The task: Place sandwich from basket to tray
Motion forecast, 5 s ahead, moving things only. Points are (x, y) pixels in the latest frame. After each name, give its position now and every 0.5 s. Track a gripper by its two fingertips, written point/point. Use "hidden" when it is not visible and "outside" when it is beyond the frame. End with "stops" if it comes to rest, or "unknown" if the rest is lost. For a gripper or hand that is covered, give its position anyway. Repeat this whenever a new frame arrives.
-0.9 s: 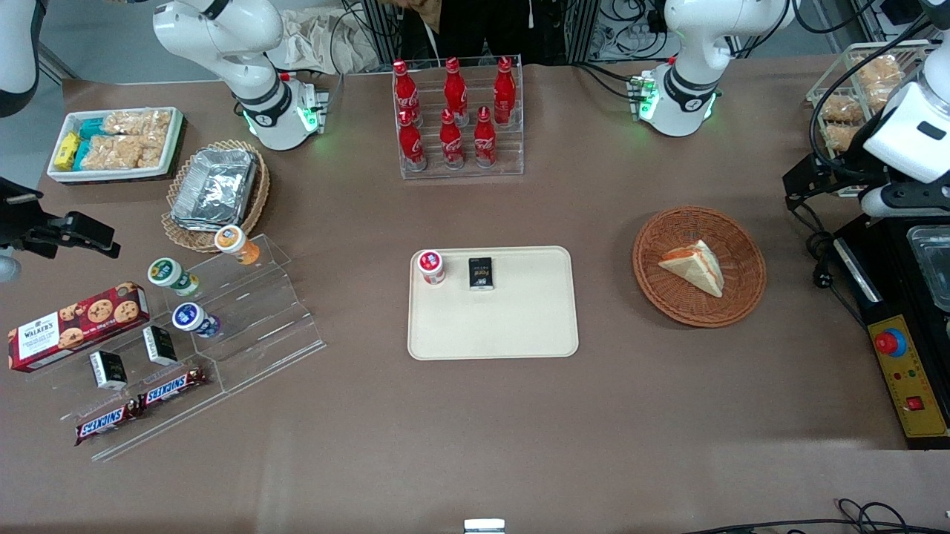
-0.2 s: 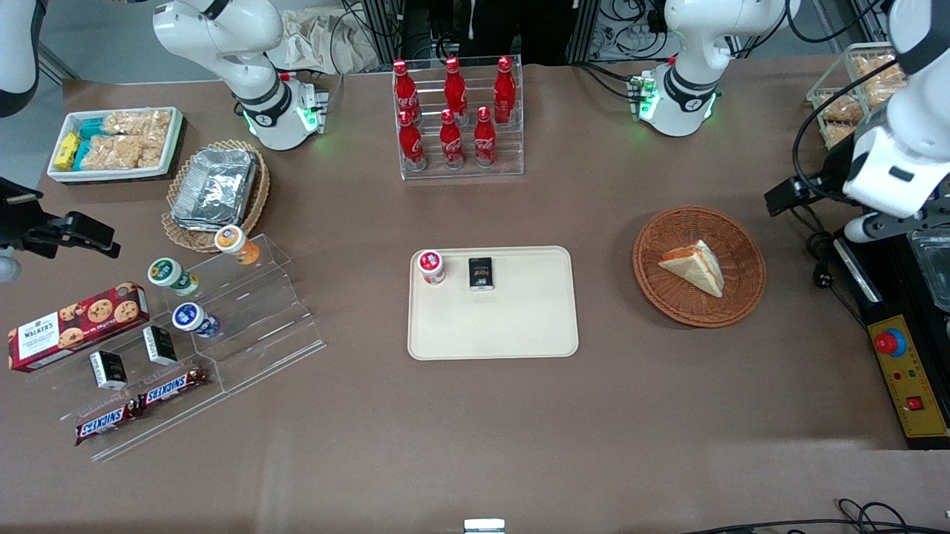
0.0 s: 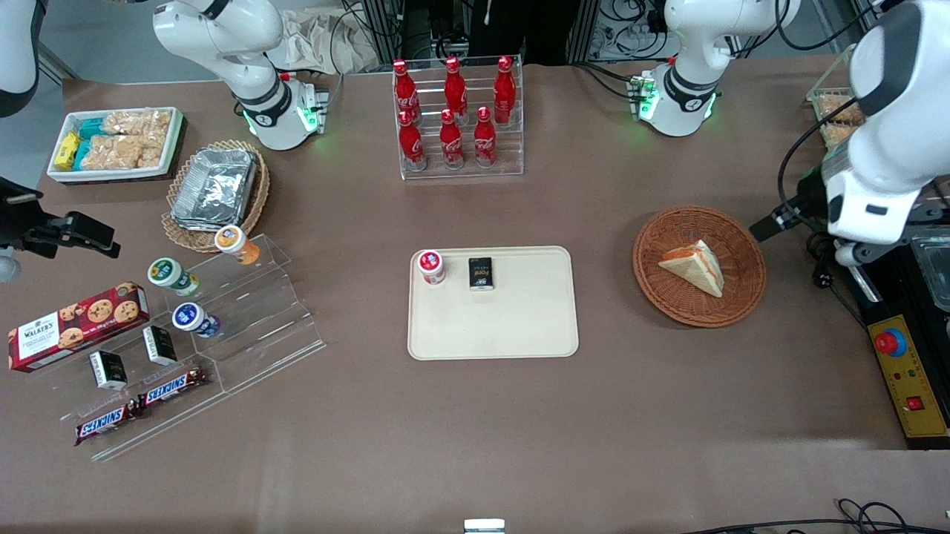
triangular sandwich: (695, 267) (695, 267) (695, 267) (695, 267) (695, 274) (667, 268) (607, 278) (550, 307) (542, 316) (547, 315) (548, 311)
gripper: (756, 236)/(800, 209) (715, 273)/(736, 239) (702, 277)/(718, 243) (693, 275)/(707, 244) (696, 275)/(701, 264) (674, 263)/(680, 257) (595, 249)/(604, 246) (543, 284)/(551, 285) (538, 294)/(547, 295) (543, 295)/(553, 296) (538, 304)/(577, 304)

